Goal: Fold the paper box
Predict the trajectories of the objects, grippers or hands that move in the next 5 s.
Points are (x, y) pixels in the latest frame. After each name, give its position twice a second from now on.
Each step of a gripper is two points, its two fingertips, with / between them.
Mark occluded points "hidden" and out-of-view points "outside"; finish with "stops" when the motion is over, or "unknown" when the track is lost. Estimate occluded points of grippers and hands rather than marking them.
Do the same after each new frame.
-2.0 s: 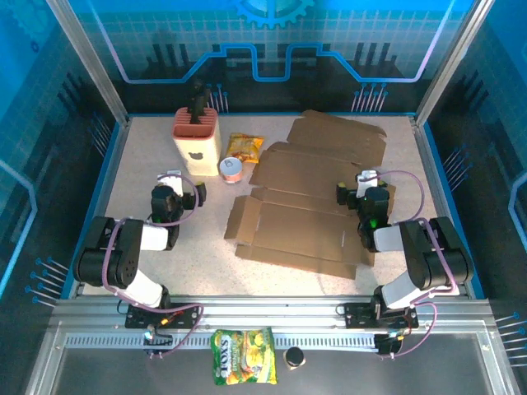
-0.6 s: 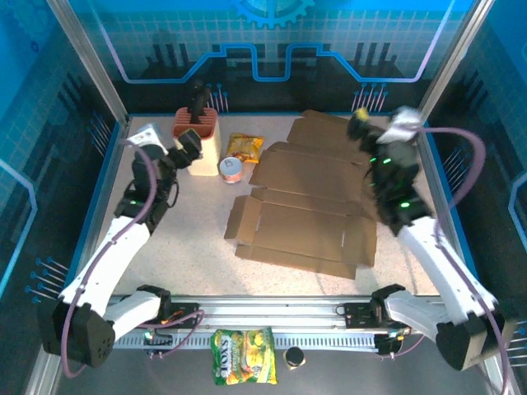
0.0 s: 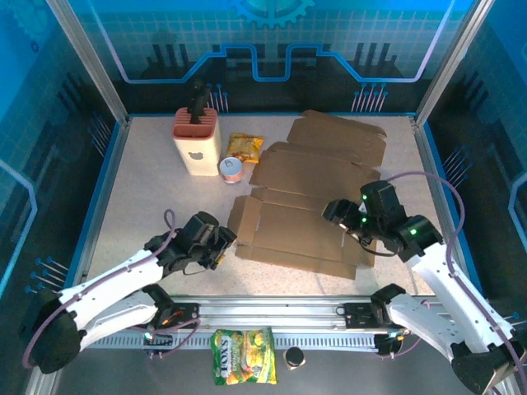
brown cardboard box blank: (306, 208) (306, 208) (306, 208) (308, 207) (310, 198) (312, 190) (315, 181) (319, 168) (328, 143) (325, 143) (297, 189)
robot's left gripper: (224, 254)/(234, 240) (238, 244)/(244, 232) (238, 243)/(244, 232) (240, 236)/(241, 234) (242, 220)/(243, 219) (249, 199)/(250, 199) (247, 199)/(247, 199) (247, 198)/(247, 197) (235, 170)/(243, 150) (187, 149)/(198, 131) (179, 170)/(189, 156)
robot's right gripper: (327, 213)/(345, 226) (313, 220)/(329, 234) (312, 217)/(326, 233) (312, 220)/(326, 236) (304, 229)/(317, 250) (301, 234)/(312, 260) (300, 216)/(306, 237) (310, 201)/(310, 202) (321, 138)/(321, 139) (332, 118)/(332, 119) (280, 156)/(280, 156)

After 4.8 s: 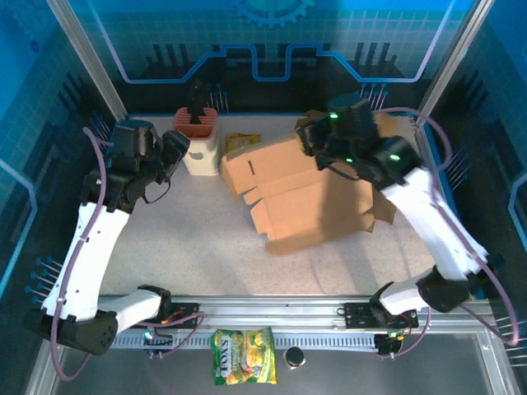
brown cardboard box blank: (306, 181) (282, 202) (283, 200) (284, 199) (284, 200) (287, 200) (292, 198) (289, 191) (289, 190) (289, 190) (290, 186)
robot's left gripper: (174, 160)/(185, 143) (183, 192)/(194, 182) (181, 205)/(187, 200) (186, 208)/(192, 204) (196, 206)/(205, 204) (206, 206)/(215, 205) (218, 210)/(227, 210) (199, 192)/(215, 189) (205, 180)/(221, 177) (212, 188)/(230, 188) (197, 183)/(212, 178)
robot's right gripper: (299, 135)/(299, 136) (272, 159)/(273, 160) (274, 160)/(275, 160) (272, 167)/(272, 168) (270, 167)/(270, 168) (268, 165)/(268, 165) (269, 160)/(269, 160) (270, 155)/(270, 156) (269, 153)/(270, 153) (270, 152)/(270, 153) (279, 145)/(279, 146)

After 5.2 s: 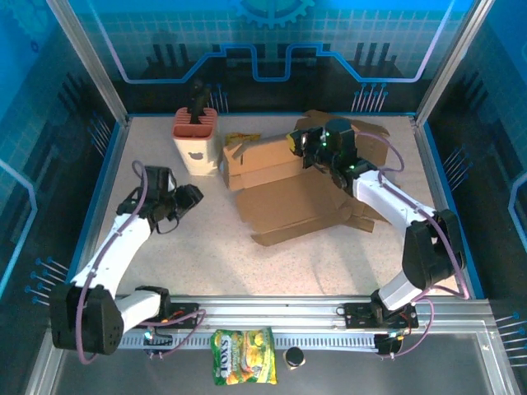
brown cardboard box blank: (290, 183) (290, 181) (288, 184) (289, 185) (290, 187) (290, 193) (289, 197) (287, 192) (289, 190) stops
robot's left gripper: (191, 204)/(200, 196) (213, 201)/(219, 189) (223, 194)/(227, 181) (234, 193)/(237, 181) (223, 208)/(230, 195) (197, 215)/(206, 206) (203, 211)/(214, 207) (201, 205)/(214, 202) (205, 208)/(218, 207) (218, 211)/(231, 214) (230, 214)/(240, 219)
robot's right gripper: (288, 137)/(288, 138) (295, 140)/(295, 141) (299, 136)/(299, 137) (301, 133)/(301, 134) (295, 137)/(295, 138) (280, 156)/(280, 156) (272, 163)/(272, 163) stops

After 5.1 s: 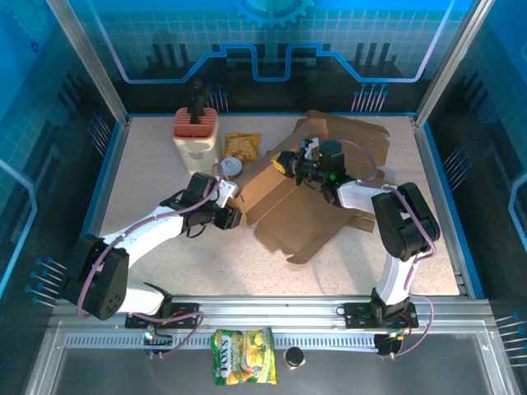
brown cardboard box blank: (291, 188) (291, 187) (290, 186) (292, 188) (293, 189) (294, 189) (295, 189) (297, 192) (299, 191) (302, 190) (304, 188)
robot's left gripper: (230, 213)/(240, 217) (233, 208)/(241, 213) (232, 206)/(241, 209) (233, 210)/(242, 213) (240, 211)/(249, 216) (243, 207)/(252, 211) (245, 204)/(255, 208) (245, 198)/(255, 201) (247, 193)/(254, 194) (248, 190)/(257, 191) (250, 186)/(250, 186)

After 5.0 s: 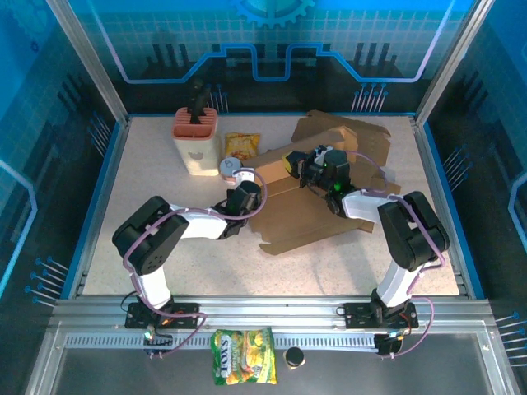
brown cardboard box blank: (304, 188) (300, 178) (296, 167) (294, 156) (296, 145) (296, 146) (292, 142) (287, 138) (288, 135) (286, 138) (285, 143)
robot's left gripper: (250, 186)/(250, 186) (252, 181)/(252, 181) (241, 167)/(241, 167) (233, 164)/(233, 163) (236, 160)/(236, 160) (236, 163)/(237, 162) (236, 163)/(237, 163) (229, 160)/(230, 160) stops
robot's right gripper: (283, 158)/(283, 158) (286, 144)/(290, 160) (335, 92)/(344, 110) (369, 108)/(380, 125) (345, 119)/(355, 134) (338, 111)/(348, 124) (321, 106)/(332, 117) (355, 80)/(365, 90) (343, 36)/(345, 43) (313, 49)/(313, 55) (301, 64)/(301, 69)

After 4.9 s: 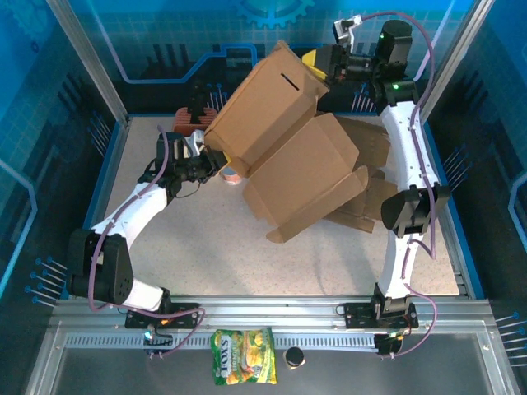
brown cardboard box blank: (286, 142) (282, 151) (284, 152) (283, 148) (282, 144) (282, 143) (281, 142) (280, 142) (283, 142) (285, 144) (287, 146)
robot's right gripper: (303, 61)/(303, 66) (297, 78)/(298, 81) (301, 83)/(308, 86) (303, 73)/(315, 81) (264, 66)/(275, 83) (274, 59)/(286, 79) (278, 72)/(286, 87) (266, 78)/(278, 92) (339, 34)/(346, 45) (326, 57)/(331, 65) (309, 69)/(311, 75)

